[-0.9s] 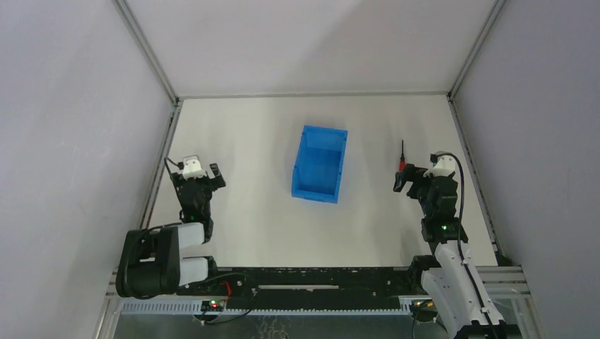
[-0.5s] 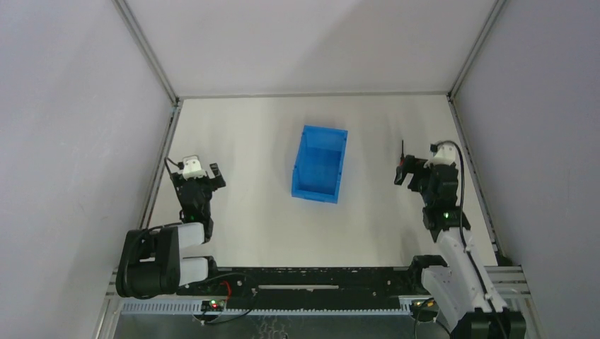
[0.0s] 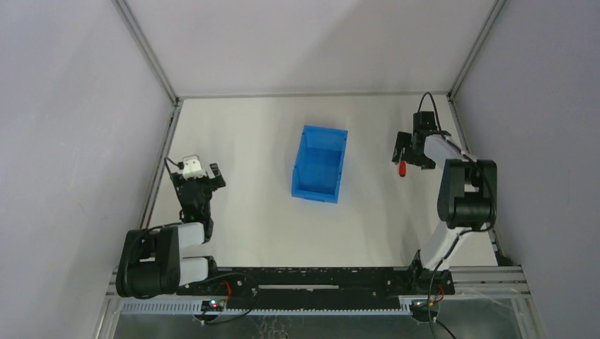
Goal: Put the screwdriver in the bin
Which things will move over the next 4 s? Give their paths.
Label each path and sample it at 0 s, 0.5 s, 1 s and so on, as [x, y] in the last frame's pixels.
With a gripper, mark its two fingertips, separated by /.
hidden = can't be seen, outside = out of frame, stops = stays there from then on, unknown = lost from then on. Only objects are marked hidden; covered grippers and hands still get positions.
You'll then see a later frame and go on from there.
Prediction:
red-handled screwdriver: [402, 159] [405, 159] [415, 141] [368, 131] [327, 150] [320, 167] [326, 167] stops
right gripper: [395, 161]/[427, 168] [402, 162]/[409, 163] [409, 148]/[416, 150] [364, 142]/[372, 143] [325, 160]/[334, 160] [316, 169]/[327, 168] [321, 153]/[352, 155] [383, 136]/[418, 143] [405, 141]/[440, 147]

